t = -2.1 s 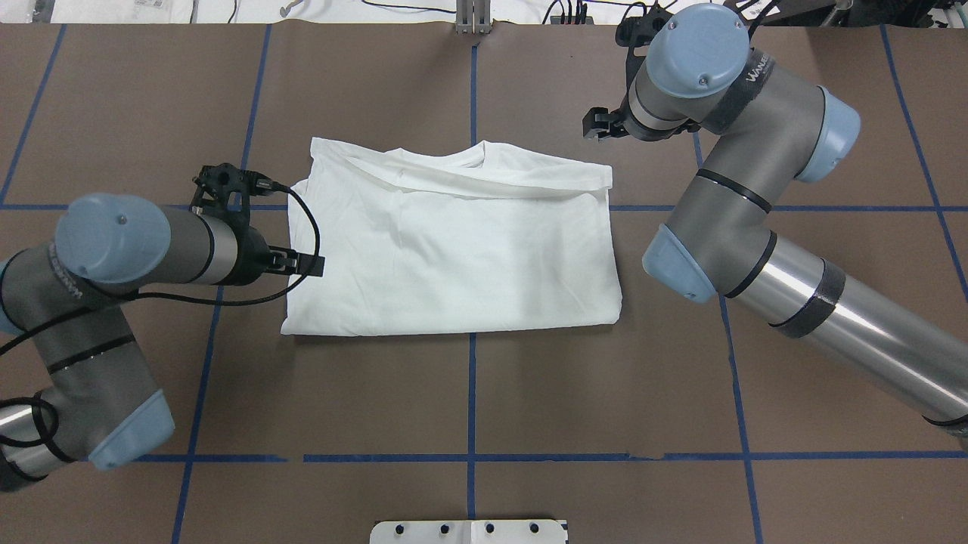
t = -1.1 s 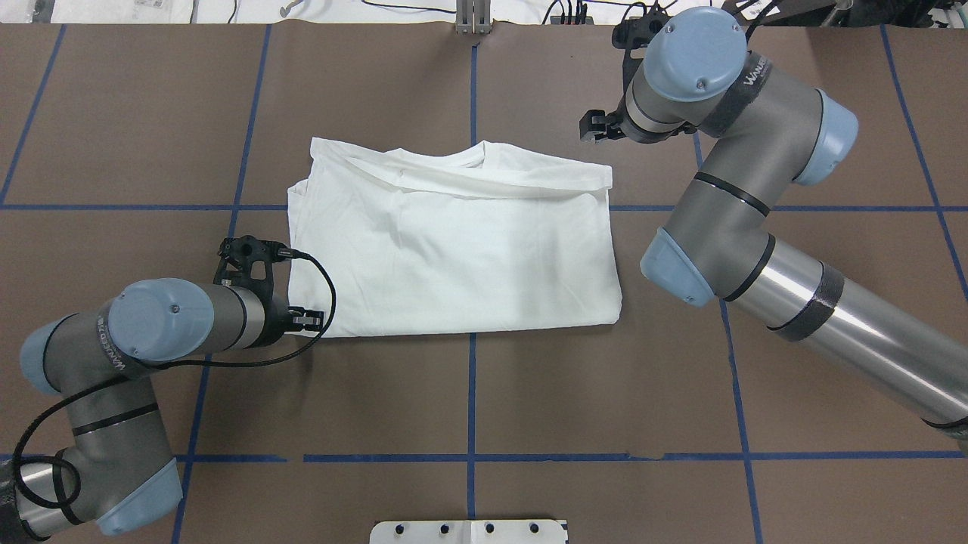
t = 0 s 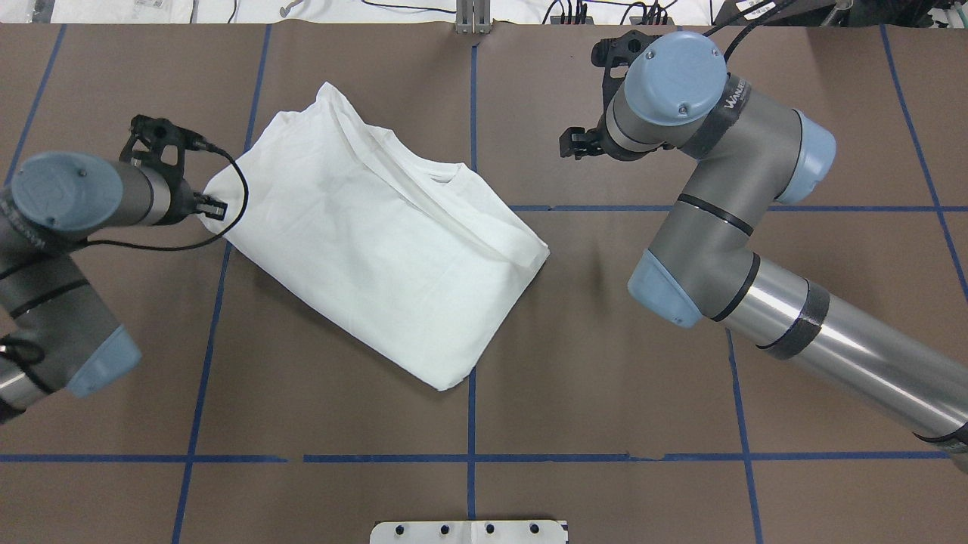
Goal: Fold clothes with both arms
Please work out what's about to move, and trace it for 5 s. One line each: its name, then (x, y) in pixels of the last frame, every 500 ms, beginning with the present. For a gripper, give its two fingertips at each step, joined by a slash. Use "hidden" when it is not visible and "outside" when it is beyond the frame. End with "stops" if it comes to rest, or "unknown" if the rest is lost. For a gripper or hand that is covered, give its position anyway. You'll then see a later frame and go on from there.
white T-shirt: (378, 240) (348, 200) (344, 195) (344, 194) (343, 193) (343, 193) (343, 193) (343, 193) (343, 193) (356, 199) (400, 222)
robot's left gripper: (208, 196)/(210, 197) (239, 81)/(241, 82) (237, 60)/(265, 70) (216, 66)/(267, 84) (209, 70)/(260, 87) stops
robot's right gripper: (578, 154)/(636, 149) (556, 166)/(615, 164) (494, 186)/(552, 194) (436, 194)/(481, 207) (443, 197)/(469, 205) (446, 203)/(468, 210) (444, 208)/(462, 212) (445, 209)/(461, 213) (447, 210)/(463, 214) (454, 212)/(456, 212) (496, 240)/(499, 241)

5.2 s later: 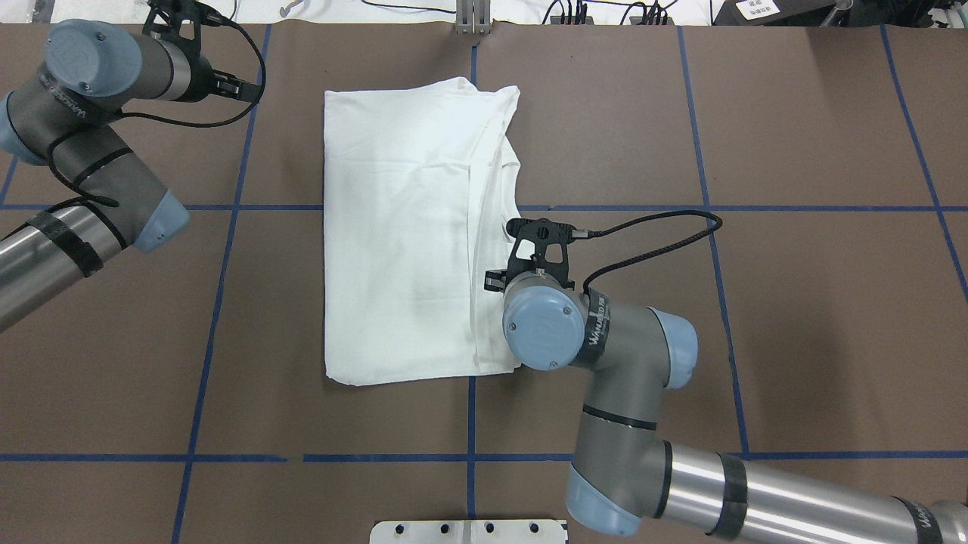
white T-shirt: (419, 233) (436, 251) (436, 251) (440, 251) (440, 251) (442, 251) stops
robot's left gripper: (204, 74)/(255, 92) (201, 77)/(252, 95) (201, 80)/(252, 97) (200, 82)/(251, 100) (200, 83)/(251, 101) (200, 83)/(251, 101) (200, 83)/(251, 101) (201, 84)/(252, 101) (202, 84)/(253, 102) (217, 91)/(267, 106) (249, 174)/(297, 182)
robot's right gripper: (522, 273)/(524, 273) (537, 302)/(542, 302) (498, 271)/(551, 274) (454, 272)/(510, 272) (468, 301)/(520, 289) (473, 322)/(524, 308) (487, 327)/(537, 312) (520, 334)/(572, 316) (560, 340)/(613, 319) (565, 315)/(624, 295) (539, 304)/(598, 299)

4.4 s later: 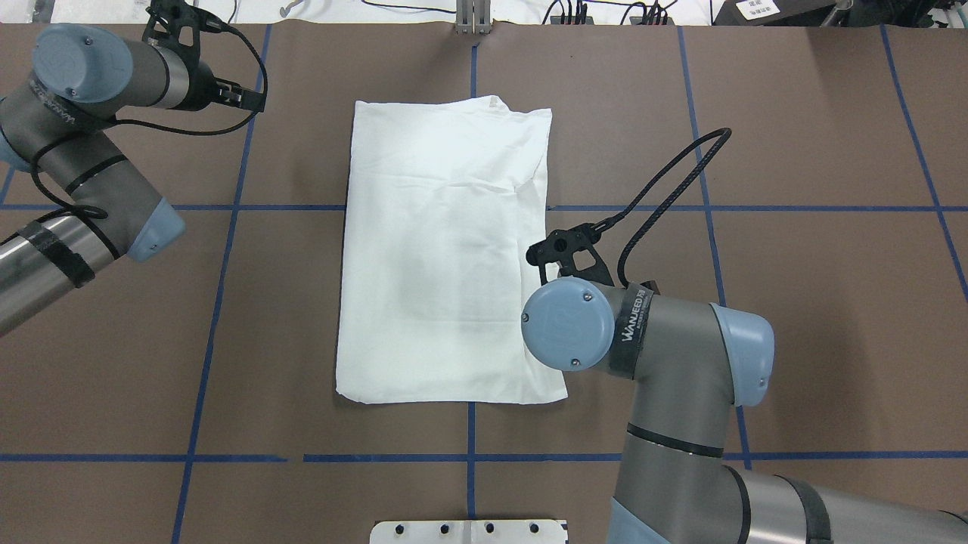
robot's left gripper: (211, 86)/(261, 102) (241, 148)/(289, 157) (278, 274)/(326, 276) (309, 346)/(358, 345) (328, 369)/(373, 369) (341, 379)/(372, 380) (347, 384)/(368, 385) (362, 383)/(363, 383) stops
robot's right gripper: (575, 322)/(632, 300) (539, 306)/(598, 296) (540, 306)/(597, 314) (535, 311)/(592, 322) (534, 313)/(590, 323) (533, 313)/(590, 324) (532, 315)/(589, 326) (525, 330)/(576, 350) (517, 352)/(560, 385) (501, 362)/(543, 395) (494, 360)/(533, 393)

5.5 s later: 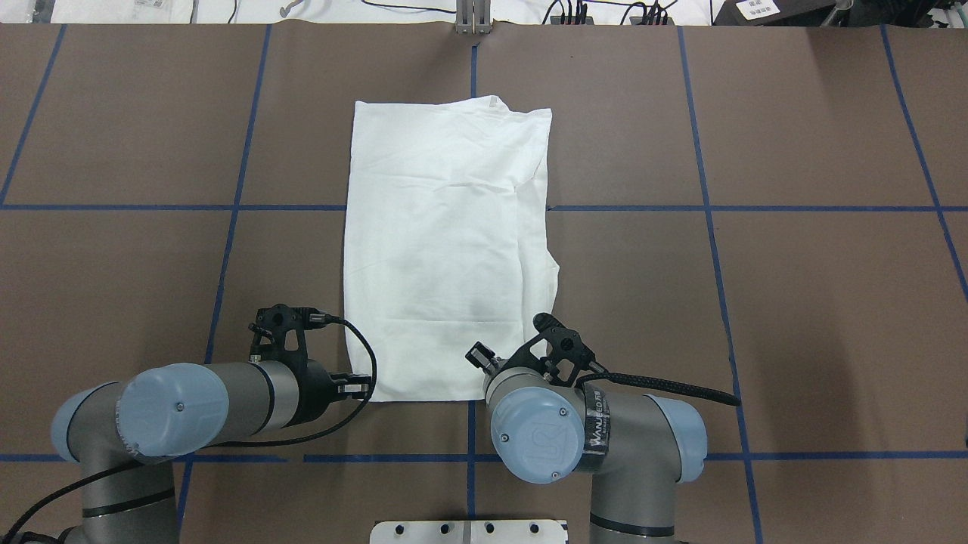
white T-shirt: (448, 254) (449, 254) (451, 274) (453, 306) (452, 314) (448, 298) (445, 286) stops
robot's left gripper: (365, 381)/(366, 381) (367, 381)/(369, 381) (368, 391)/(369, 391) (346, 435)/(348, 435) (363, 363)/(365, 364) (351, 252)/(353, 253) (351, 222)/(353, 222) (304, 180)/(343, 189) (271, 165)/(326, 180) stops
robot's right gripper: (494, 363)/(509, 376) (496, 359)/(504, 367) (508, 354)/(512, 358) (527, 396)/(533, 401) (504, 335)/(510, 339) (493, 258)/(498, 261) (486, 245)/(491, 248) (460, 227)/(500, 243) (435, 247)/(489, 265) (465, 196)/(513, 215) (480, 206)/(518, 227)

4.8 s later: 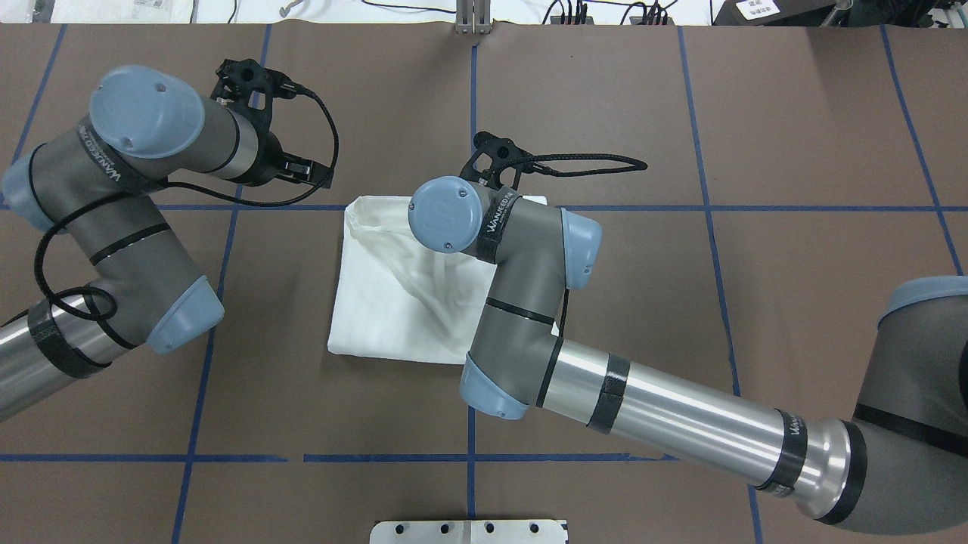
white T-shirt: (446, 280) (446, 280) (447, 279) (454, 274) (460, 269) (460, 269) (460, 269) (460, 269) (460, 268) (459, 257) (458, 255)
robot's right gripper: (474, 199)/(517, 221) (485, 214)/(517, 231) (506, 225)/(510, 227) (524, 203)/(526, 204) (518, 191)/(534, 197) (474, 183)/(522, 199) (473, 229)/(526, 245) (482, 253)/(524, 265) (478, 241)/(520, 250) (453, 179)/(500, 191) (441, 164)/(492, 178)

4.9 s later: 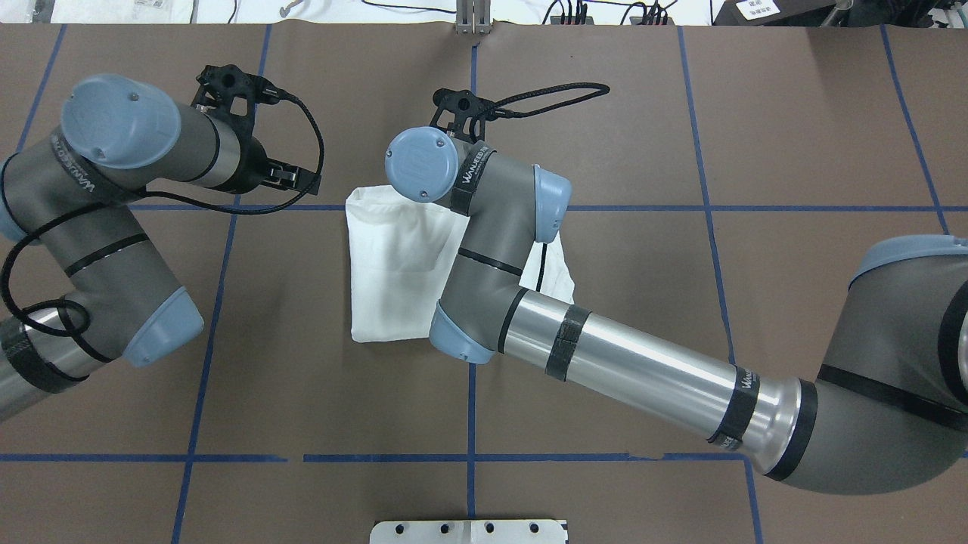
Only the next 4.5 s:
robot's left gripper: (256, 173)/(312, 187) (203, 205)/(259, 224) outside/(43, 222) outside outside outside outside stops
robot's right gripper: (442, 165)/(493, 179) (477, 156)/(535, 163) (686, 146)/(753, 136) (916, 200)/outside outside outside outside stops

